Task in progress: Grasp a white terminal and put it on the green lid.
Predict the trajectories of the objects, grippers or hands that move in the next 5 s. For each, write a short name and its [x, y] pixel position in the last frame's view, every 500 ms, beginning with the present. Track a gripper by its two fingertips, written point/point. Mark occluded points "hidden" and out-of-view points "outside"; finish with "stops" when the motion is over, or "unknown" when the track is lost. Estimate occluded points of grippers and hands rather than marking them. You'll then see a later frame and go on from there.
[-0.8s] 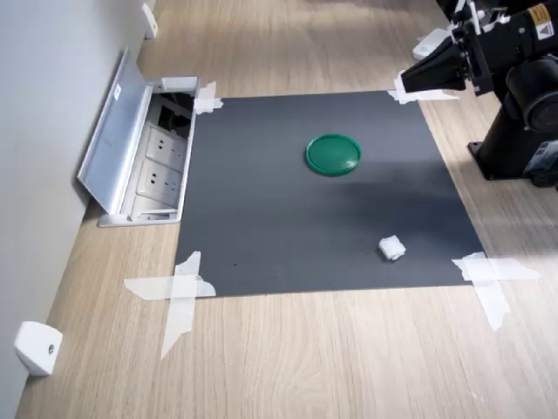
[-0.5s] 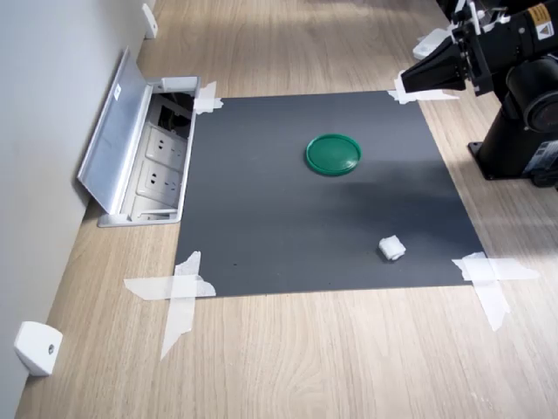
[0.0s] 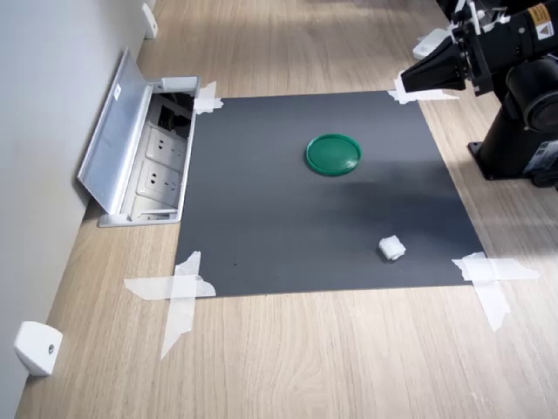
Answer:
white terminal block: [392, 248] [392, 248] [392, 248] [392, 248] [392, 248] [392, 248] [392, 248] [392, 248] [392, 248] [383, 226] [361, 170]
black robot gripper: [403, 80]/[405, 86] [391, 63]/[394, 69] [358, 82]/[363, 86] [379, 133]/[392, 134] [400, 184]/[421, 182] [394, 219]/[437, 204] [384, 236]/[426, 216] [375, 251]/[416, 230] [375, 263]/[415, 245] [370, 237]/[398, 229] [348, 177]/[373, 176]

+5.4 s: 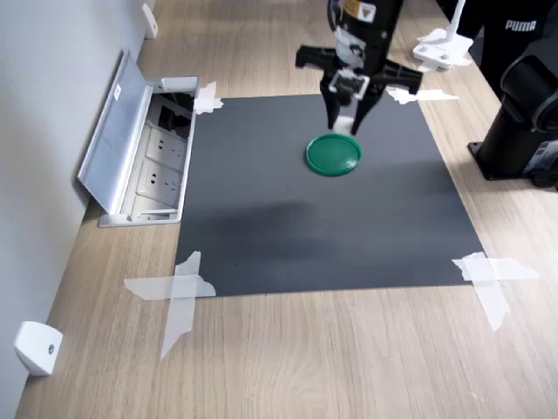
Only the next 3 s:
white terminal block: [344, 125] [340, 124] [333, 139] [327, 147] stops
black robot gripper: [331, 128]/[353, 134] [330, 126]/[349, 133] [322, 139]/[341, 147] [315, 145]/[337, 154] outside outside [412, 8]/[413, 15]

